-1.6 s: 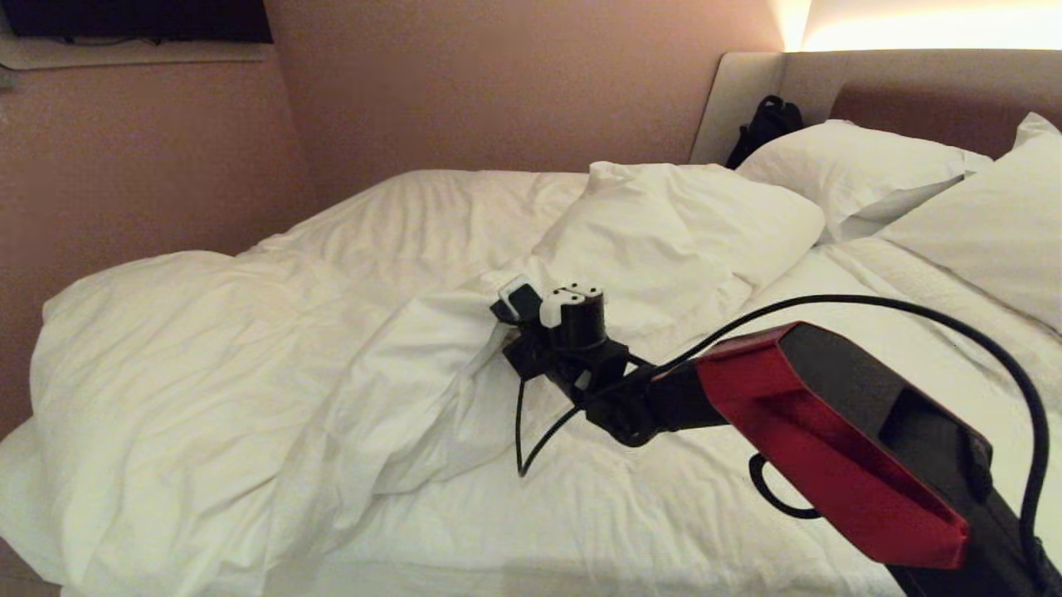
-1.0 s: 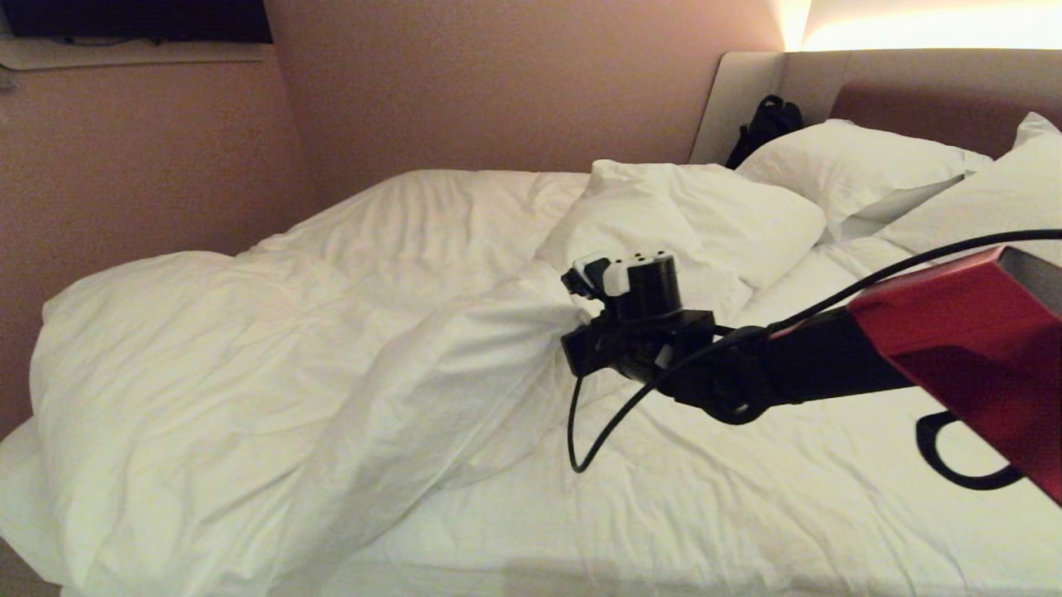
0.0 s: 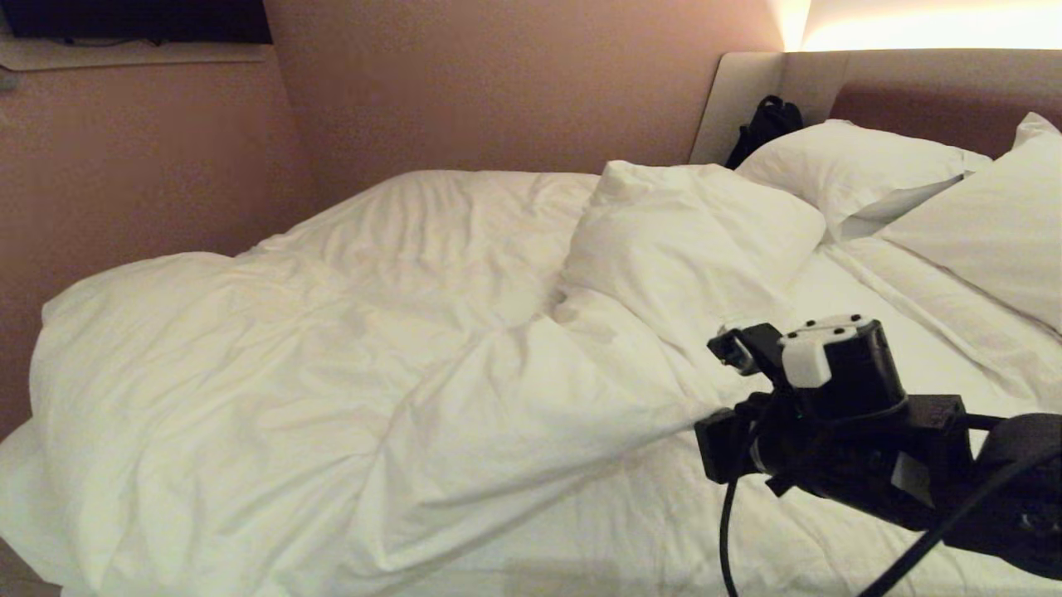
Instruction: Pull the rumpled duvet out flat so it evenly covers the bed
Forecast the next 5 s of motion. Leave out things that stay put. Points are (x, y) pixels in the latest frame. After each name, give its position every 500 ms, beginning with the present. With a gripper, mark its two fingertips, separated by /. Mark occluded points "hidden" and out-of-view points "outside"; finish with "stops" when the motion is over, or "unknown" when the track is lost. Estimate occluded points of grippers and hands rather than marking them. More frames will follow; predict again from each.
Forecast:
white duvet: (420, 366) (434, 377) (447, 386) (456, 388) (462, 381) (469, 374) (477, 380) (475, 390) stops
robot's right gripper: (697, 416)/(697, 416) (752, 462)/(753, 462) (792, 514)/(793, 514) (836, 517)/(837, 517) (866, 467)/(866, 467) (908, 394)/(909, 393) (947, 419)/(947, 419) (914, 563)/(927, 553) outside/(968, 560) (920, 476)/(962, 460) (828, 402)/(828, 402)

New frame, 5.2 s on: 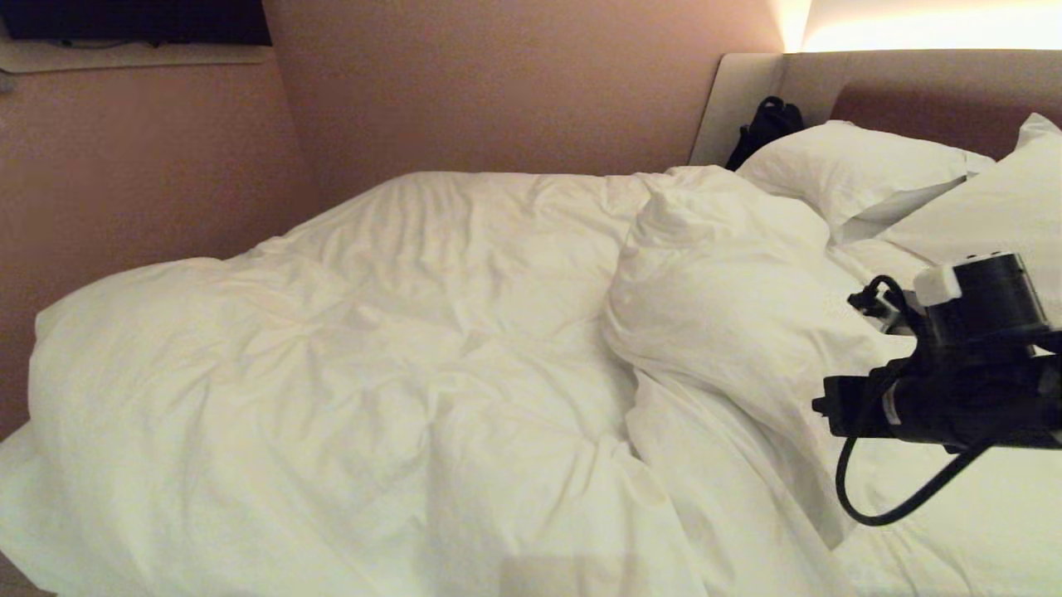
robot's right gripper: (816, 406)/(816, 406) (830, 415)/(831, 415) (924, 388)/(924, 388) (924, 386)/(925, 386) (905, 384)/(905, 384) (901, 387)/(901, 387) (901, 382)/(930, 394) (882, 391)/(919, 406) (872, 383)/(904, 397) (867, 381)/(897, 394) (864, 379)/(893, 389)

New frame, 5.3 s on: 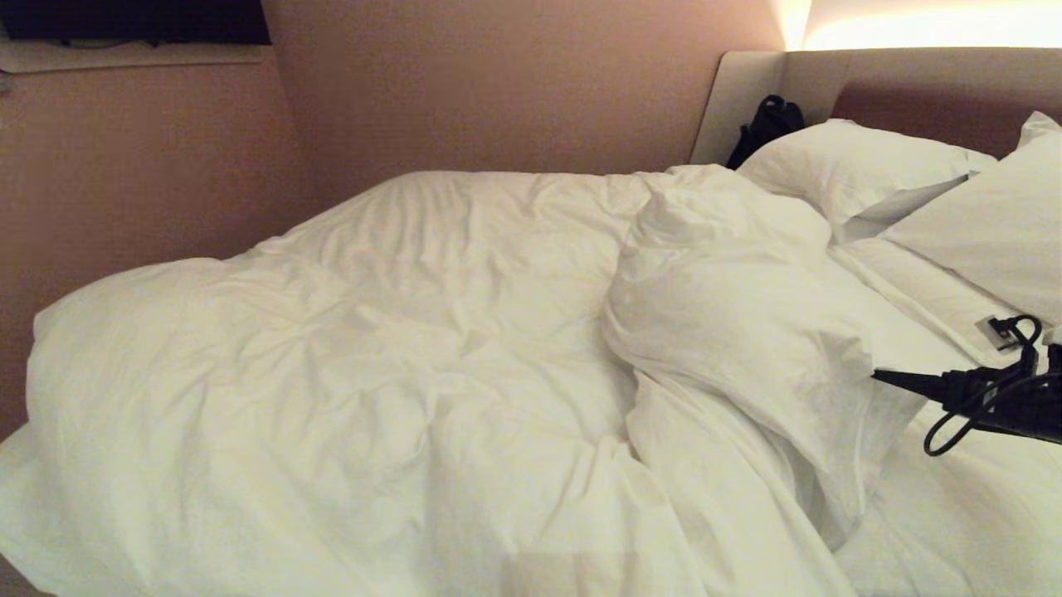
white duvet: (468, 393) (468, 393) (468, 393) (471, 393) (480, 392) (488, 392) (508, 388) (524, 387) stops
robot's right gripper: (868, 374)/(893, 383) (870, 373)/(893, 382) (868, 385)/(887, 389) (876, 386)/(884, 388) (896, 387)/(896, 387) (970, 369)/(970, 369) outside outside outside stops

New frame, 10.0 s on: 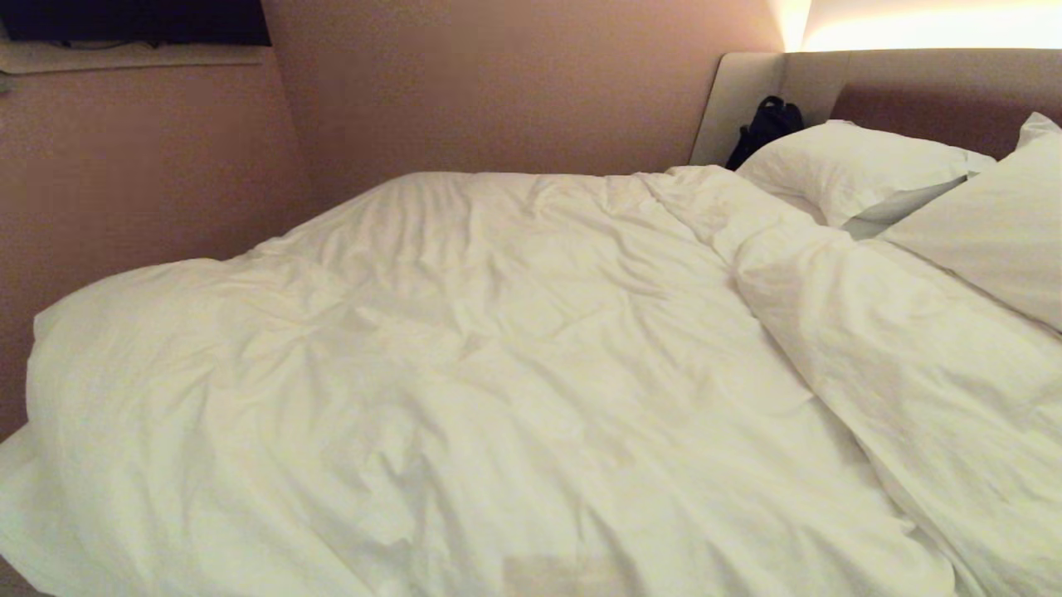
robot's right gripper: outside outside outside outside outside outside (1060, 571)/(1060, 571) outside outside/(1030, 587) outside/(1026, 570) outside/(1030, 560)

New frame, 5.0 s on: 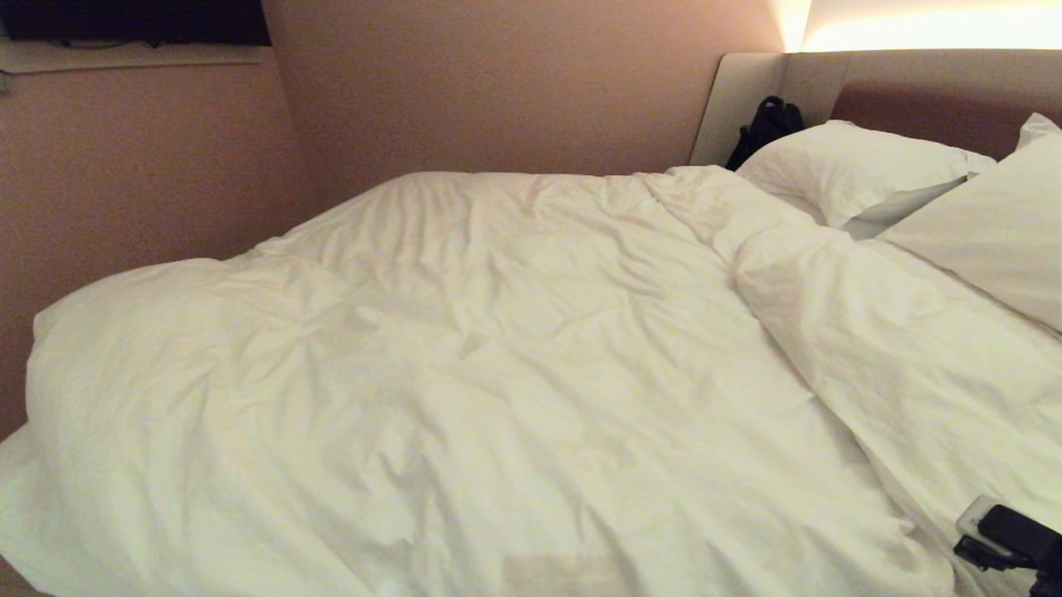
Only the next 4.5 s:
robot's right gripper: outside/(1030, 560) outside/(1022, 557) outside/(1020, 561) (972, 577)/(1053, 518) (975, 584)/(1056, 524) outside/(1048, 538) (972, 595)/(1048, 533) (982, 573)/outside stops

